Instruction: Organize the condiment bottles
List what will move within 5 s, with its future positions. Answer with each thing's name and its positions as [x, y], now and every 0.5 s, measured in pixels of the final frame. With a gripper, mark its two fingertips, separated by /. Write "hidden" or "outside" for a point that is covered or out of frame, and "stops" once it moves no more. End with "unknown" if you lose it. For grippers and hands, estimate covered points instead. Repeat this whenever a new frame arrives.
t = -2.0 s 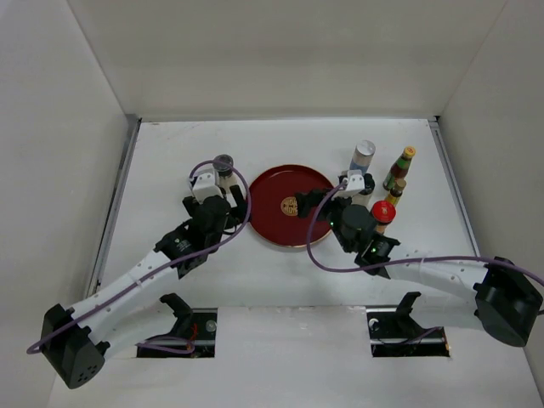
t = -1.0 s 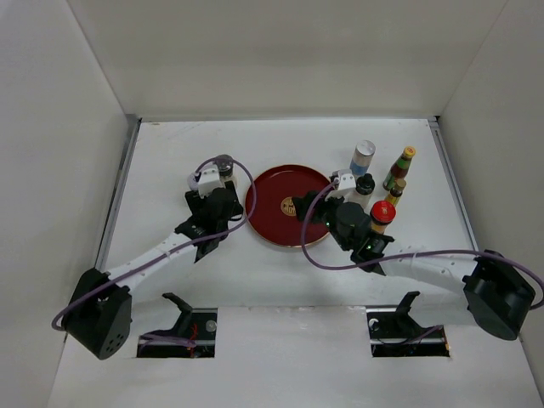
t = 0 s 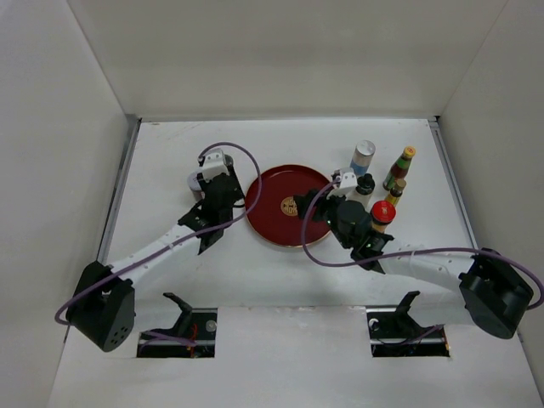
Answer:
clear grinder with dark top: [225, 171] [225, 171] [225, 171] [225, 171] hidden hidden hidden [250, 167] [265, 182] stops
robot's left gripper: [220, 182]/[232, 180] [269, 163]/[281, 162] [276, 166]/[289, 165] [262, 163]/[289, 162] [204, 165]/[233, 157] [214, 164]/[236, 158] [214, 164]/[232, 160] [235, 155]/[255, 152] [253, 172]/[272, 172] [246, 170]/[275, 169] [191, 182]/[219, 170]
robot's right gripper: [295, 195]/[315, 191] [315, 186]/[334, 186] [317, 185]/[337, 186] [317, 186]/[337, 186] [315, 188]/[337, 188] stops

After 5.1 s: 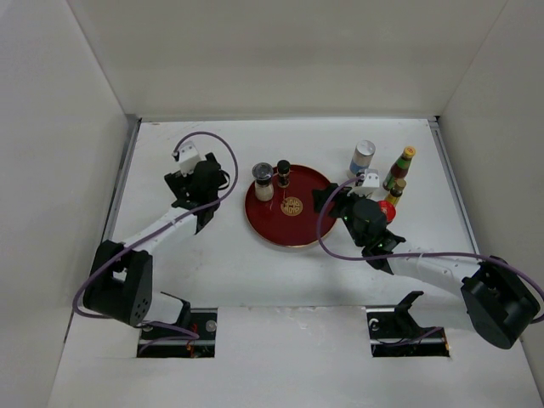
jar with red lid: [378, 220] [378, 220] [378, 220] [378, 220] [378, 220] hidden [378, 220] [378, 220] [378, 220] [363, 216] [305, 193]
robot's left gripper: [184, 185]/[211, 172] [185, 190]/[205, 180] [189, 192]/[205, 184] [227, 193]/[246, 190] [251, 202]/[270, 202] [249, 202]/[279, 202] [222, 207]/[250, 200] [210, 212]/[236, 200] stops
robot's right gripper: [313, 189]/[336, 190] [313, 189]/[336, 190] [313, 189]/[336, 190] [312, 189]/[336, 190] [316, 186]/[338, 186] [323, 182]/[346, 183] [363, 182]/[389, 192] [375, 202]/[404, 213] [369, 208]/[392, 216] [365, 211]/[388, 217] [297, 181]/[319, 181]

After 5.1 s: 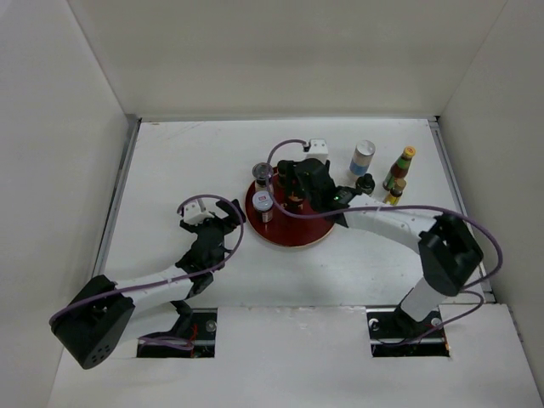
white bottle with black cap: [362, 192] [362, 192] [362, 192] [362, 192] [351, 183] [323, 167] [309, 175] stops
blue-label shaker with silver lid: [361, 160] [361, 160] [361, 160] [361, 160] [361, 160] [361, 160] [361, 160] [361, 160] [362, 163] [352, 175] [313, 199]
robot's right gripper: [287, 180]/[309, 179] [272, 177]/[296, 175] [328, 158]/[356, 164] [354, 179]/[378, 187] [353, 180]/[373, 185] [314, 159]/[333, 162] [300, 167]/[323, 170] [333, 137]/[360, 146] [353, 148]/[376, 156] [352, 163]/[372, 168] [291, 198]/[311, 195]

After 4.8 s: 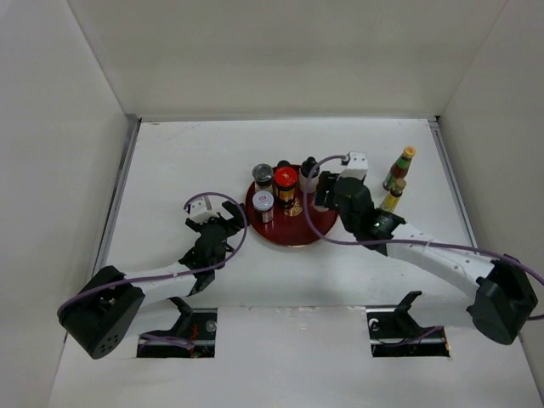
blue-label shaker with silver lid: [325, 192] [287, 213] stops
small yellow-label bottle: [393, 196] [393, 196] [393, 196] [393, 196] [392, 196] [378, 190] [314, 187] [305, 196] stops
robot's right gripper: [317, 185]/[338, 185] [276, 209]/[296, 204] [298, 183]/[326, 182] [398, 168]/[422, 184] [391, 182]/[407, 190] [379, 177]/[388, 181] [310, 177]/[320, 178] [296, 185]/[313, 185] [324, 159]/[348, 163] [401, 146]/[427, 160] [402, 149]/[414, 154]

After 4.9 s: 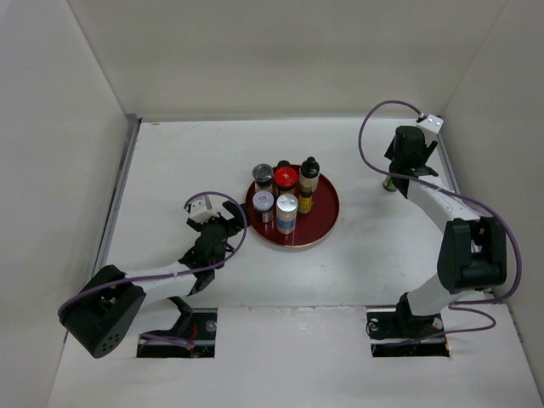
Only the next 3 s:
sauce bottle with yellow cap: [399, 169] [395, 173] [346, 180] [330, 186] stops
robot's left gripper: [218, 214]/[243, 204] [218, 214]/[244, 204] [218, 214]/[243, 204] [217, 213]/[242, 203] [214, 212]/[239, 201] [205, 210]/[231, 197] [208, 208]/[235, 196]
robot's right gripper: [400, 148]/[416, 156] [401, 153]/[411, 157] [345, 155]/[357, 157] [327, 170]/[338, 171] [319, 164]/[346, 168] [364, 162]/[389, 175] [371, 185]/[378, 191]

